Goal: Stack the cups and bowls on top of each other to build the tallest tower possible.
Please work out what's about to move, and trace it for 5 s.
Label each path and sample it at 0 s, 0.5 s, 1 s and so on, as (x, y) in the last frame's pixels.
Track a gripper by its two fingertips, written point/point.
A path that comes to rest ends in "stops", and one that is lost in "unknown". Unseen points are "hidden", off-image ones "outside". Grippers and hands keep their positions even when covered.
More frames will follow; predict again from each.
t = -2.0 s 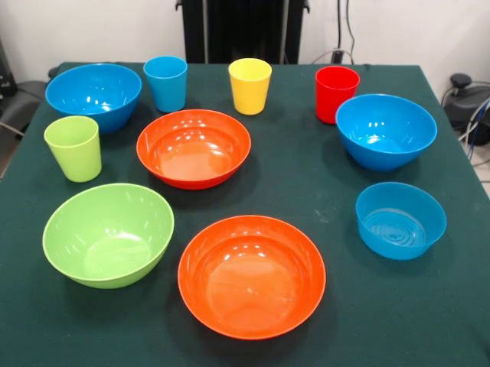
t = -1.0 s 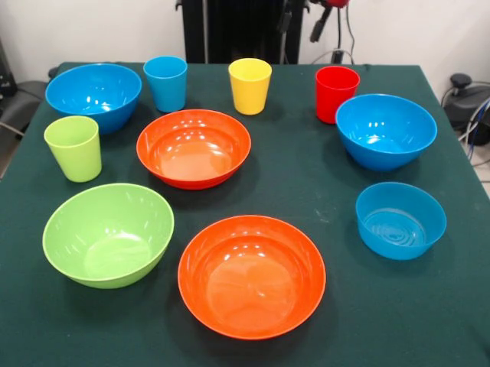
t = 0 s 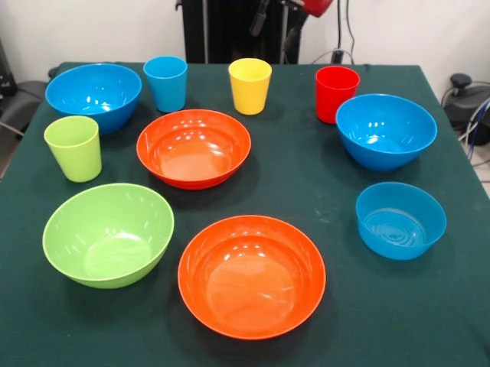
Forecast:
robot gripper: (253, 34)/(285, 51) (237, 43)/(266, 60) (249, 67)/(282, 78) (269, 73)/(304, 82) (279, 69)/(314, 77) (283, 63)/(316, 73) (266, 67)/(298, 80) (240, 79)/(274, 95) (229, 83)/(262, 102) (236, 122)/(270, 144) (244, 138)/(279, 158)

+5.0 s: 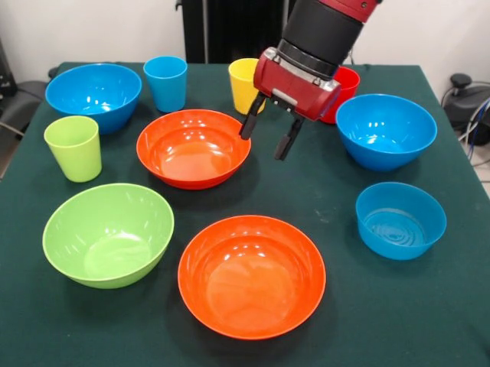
robot gripper: (244, 138)/(279, 158) (240, 117)/(273, 141) (238, 129)/(272, 153) (194, 172)/(224, 192) (138, 168)/(149, 187) (200, 174)/(214, 187) (239, 178)/(260, 190) (248, 180)/(270, 189) (259, 184)/(281, 194) (268, 193)/(289, 203) (273, 193)/(293, 206)

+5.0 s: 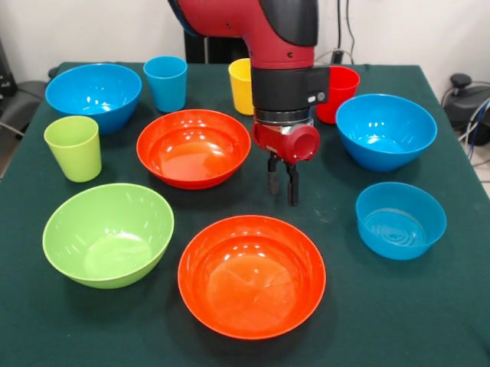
shallow orange bowl: (251, 278) (251, 278) (251, 278) (251, 278) (251, 278) (251, 278) (251, 278) (251, 278) (255, 280) (261, 285) (264, 287)
robot gripper: (273, 193)/(293, 206) (254, 187)/(278, 200) (209, 179)/(228, 193) (189, 178)/(205, 192) (189, 184)/(203, 200) (194, 193)/(207, 209) (188, 208)/(201, 225) (200, 223)/(215, 241) (218, 231)/(234, 252) (233, 234)/(252, 256) (241, 232)/(261, 250)

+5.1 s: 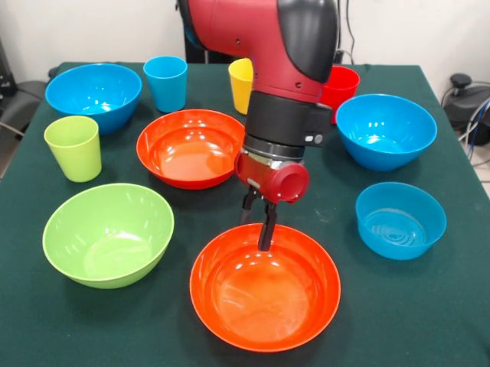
shallow orange bowl: (265, 287) (265, 287) (265, 287) (265, 287) (265, 287) (265, 287) (266, 288) (267, 289) (268, 287) (260, 279) (236, 265)
robot gripper: (242, 232)/(263, 249) (237, 220)/(260, 237) (219, 219)/(240, 237) (207, 222)/(225, 240) (213, 229)/(230, 248) (228, 234)/(245, 255) (243, 241)/(256, 256) (251, 247)/(255, 253) (250, 245)/(254, 251) (242, 237)/(247, 243) (224, 226)/(228, 232)

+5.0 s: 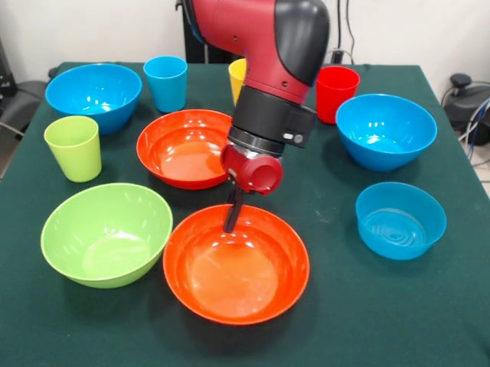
shallow orange bowl: (236, 265) (205, 250) (202, 240) (202, 237) (202, 236) (205, 235) (211, 234) (225, 233) (236, 231) (239, 232) (241, 232)
green bowl: (106, 236) (77, 226) (73, 224) stops
robot gripper: (224, 226)/(228, 232) (199, 215)/(202, 220) (200, 207)/(203, 212) (202, 204)/(205, 209) (202, 204)/(205, 209) (205, 203)/(208, 208) (211, 202)/(214, 206) (224, 201)/(228, 206) (235, 202)/(239, 207) (237, 203)/(241, 207) (240, 203)/(244, 207)

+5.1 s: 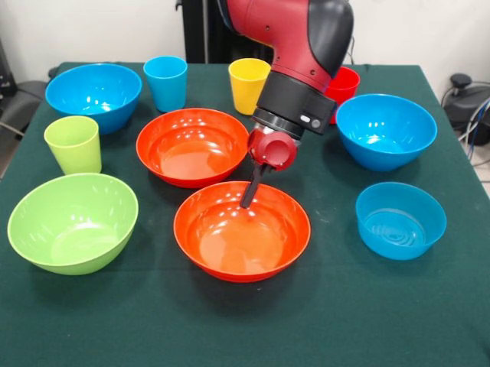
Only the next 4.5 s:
shallow orange bowl: (242, 232) (250, 230) (257, 224) (255, 226) (248, 233) (248, 251) (239, 264) (233, 276) (228, 289) (226, 294)
robot gripper: (240, 203)/(244, 207) (241, 199)/(245, 204) (241, 191)/(245, 196) (239, 193)/(243, 198) (237, 203)/(241, 208) (228, 217)/(232, 222) (218, 228)/(221, 233) (211, 237)/(214, 243) (198, 241)/(204, 251) (188, 237)/(199, 252)

